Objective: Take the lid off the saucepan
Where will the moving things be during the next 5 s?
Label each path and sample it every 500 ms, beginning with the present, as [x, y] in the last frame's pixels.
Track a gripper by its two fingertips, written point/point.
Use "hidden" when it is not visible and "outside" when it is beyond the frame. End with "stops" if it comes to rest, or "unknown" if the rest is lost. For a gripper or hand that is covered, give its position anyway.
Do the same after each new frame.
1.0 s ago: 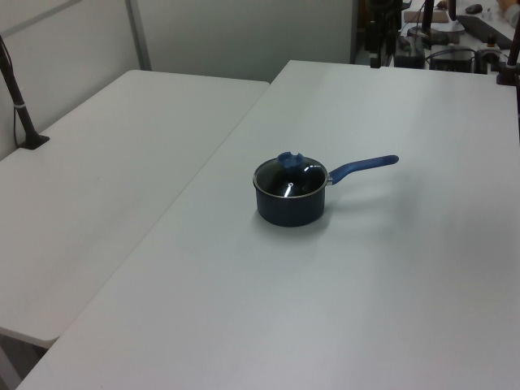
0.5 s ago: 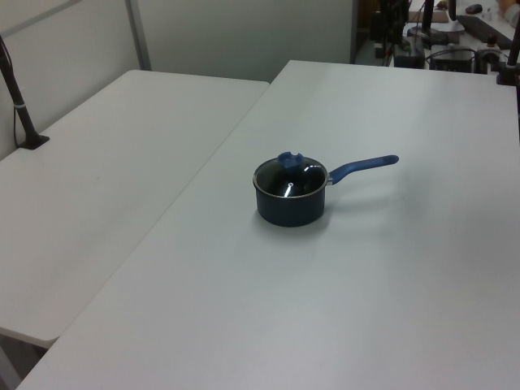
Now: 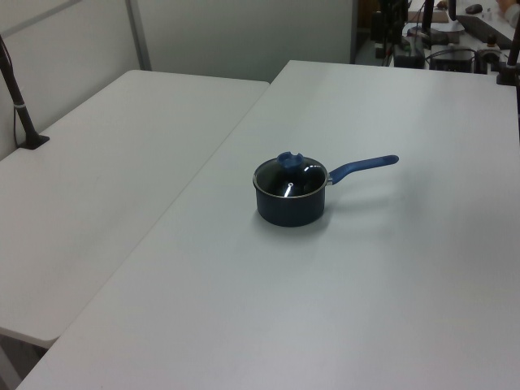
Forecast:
glass lid with blue knob: [290, 175] [290, 175] [290, 175] [290, 175] [290, 175] [289, 176] [289, 177] [286, 171] [296, 129] [336, 117] [368, 145]
gripper: [396, 45]/[381, 59] [376, 57]/[359, 70] [332, 102]/[312, 116] [306, 132]/[287, 147] [298, 154]/[280, 172] [297, 154]/[280, 172] [295, 159]/[283, 173] [292, 154]/[281, 166] [302, 111]/[291, 122] [342, 102]/[332, 111] [373, 131]/[366, 141]

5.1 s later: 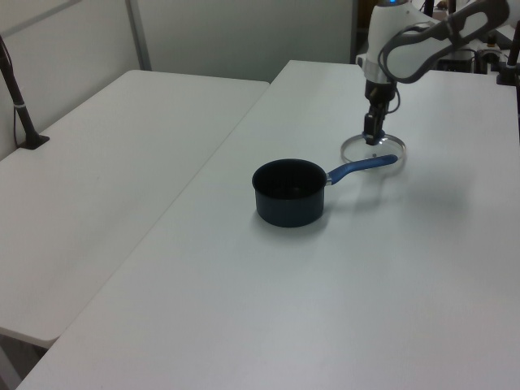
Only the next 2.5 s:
gripper: [378, 134]/[371, 145] [386, 140]/[380, 150] [387, 132]/[377, 148] [384, 89]/[369, 101] [388, 70]/[375, 83] [391, 62]/[381, 76]

